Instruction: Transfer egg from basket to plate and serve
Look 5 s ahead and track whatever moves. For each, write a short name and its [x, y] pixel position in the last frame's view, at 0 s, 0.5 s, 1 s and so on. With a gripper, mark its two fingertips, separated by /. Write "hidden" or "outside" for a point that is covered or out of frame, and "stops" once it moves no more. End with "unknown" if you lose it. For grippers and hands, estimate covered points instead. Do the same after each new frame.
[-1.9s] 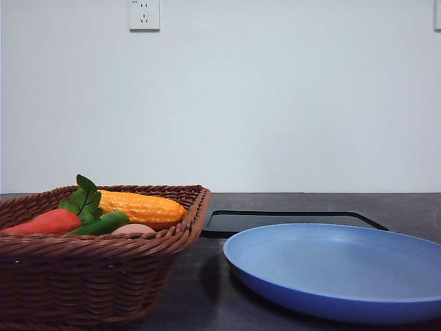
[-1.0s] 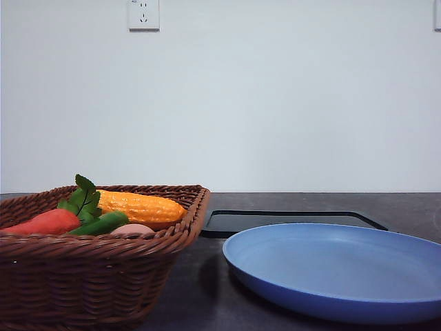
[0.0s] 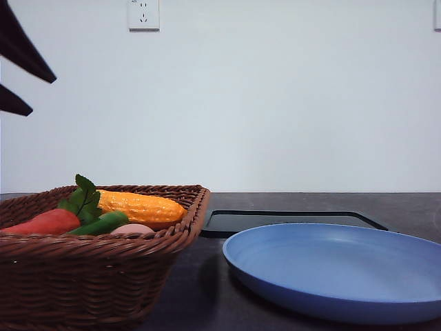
brown egg: [133, 241] [133, 241] [133, 241] [133, 241] [133, 241] [133, 241] [133, 242] [138, 227] [170, 154] [222, 123] [309, 143]
blue plate: [345, 272] [345, 272] [341, 269] [352, 235] [354, 229] [354, 229] [354, 229] [354, 225] [352, 203] [344, 187] [325, 177]
robot's left gripper: [31, 110]/[52, 80] [31, 110]/[52, 79] [37, 104]/[57, 73] [56, 103]/[87, 53] [106, 182]/[152, 158] [114, 261]/[164, 251] [123, 266]/[160, 259] [134, 266]/[156, 260] [124, 218]/[144, 216] [238, 70]/[256, 60] [317, 139]/[342, 131]
robot's right gripper: outside [420, 239]/outside [428, 274]/[428, 274] [432, 221]/[432, 221] [435, 213]/[435, 213] [436, 213]/[436, 213] [436, 213]/[436, 213] [436, 213]/[436, 213] outside [427, 179]/[427, 179] [406, 175]/[406, 175]

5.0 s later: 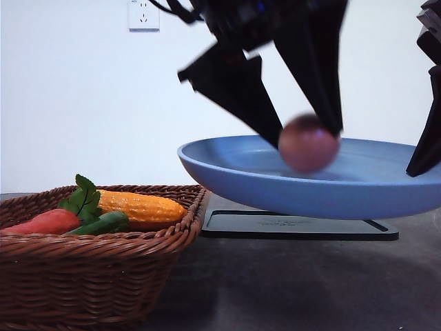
brown egg: [309, 143] [318, 155] [355, 160] [335, 160] [286, 184] [259, 202] stops
blue plate: [325, 177] [332, 184] [335, 186] [314, 178] [297, 194] [291, 213] stops
robot's left gripper: [318, 140]/[343, 133] [317, 161]/[369, 148] [262, 89]/[305, 67] outside outside outside outside outside [43, 18]/[43, 18] [27, 80]/[27, 80] [28, 80]/[28, 80]
robot's right gripper: [406, 175]/[406, 175] [413, 181]/[413, 181] [422, 186]/[422, 186] [387, 181]/[387, 181] [351, 190]/[351, 190] [339, 218]/[341, 220] [339, 203]/[353, 213] [358, 104]/[358, 104] [346, 49]/[346, 49] [350, 95]/[350, 95] [351, 104]/[351, 104]

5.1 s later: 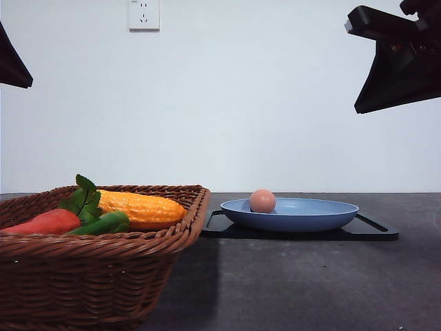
robot's left gripper: [28, 80]/[28, 80] outside outside outside stops
robot's right gripper: [351, 104]/[351, 104] [351, 104]/[351, 104] [351, 104]/[351, 104] [351, 104]/[351, 104] [351, 104]/[351, 104] [409, 54]/[409, 54] outside outside stops

